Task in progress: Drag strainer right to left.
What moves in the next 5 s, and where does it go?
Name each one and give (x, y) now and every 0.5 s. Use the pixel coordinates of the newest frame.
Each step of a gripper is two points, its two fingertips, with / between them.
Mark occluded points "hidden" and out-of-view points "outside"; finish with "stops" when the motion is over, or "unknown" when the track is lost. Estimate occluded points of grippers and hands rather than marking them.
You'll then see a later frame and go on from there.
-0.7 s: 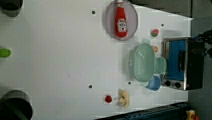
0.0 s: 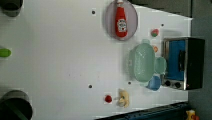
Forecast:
green oval strainer: (142, 63) (142, 63) (142, 63) (142, 63) (137, 63) (133, 63) (129, 64) (122, 66) (114, 67) (105, 68) (98, 69)
black robot gripper: outside outside outside (136, 54)/(135, 69) (126, 56)/(128, 70) (125, 56)/(128, 71) (122, 57)/(124, 72) (115, 58)/(116, 74) (105, 58)/(107, 75) (96, 59)/(97, 76) (87, 60)/(88, 77)

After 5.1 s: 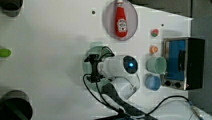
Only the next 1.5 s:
green oval strainer: (97, 69) (88, 70) (80, 69) (80, 69)
black robot gripper: (84, 61)/(86, 78) (76, 61)/(78, 78) (67, 58)/(68, 76) (82, 62)/(86, 79)

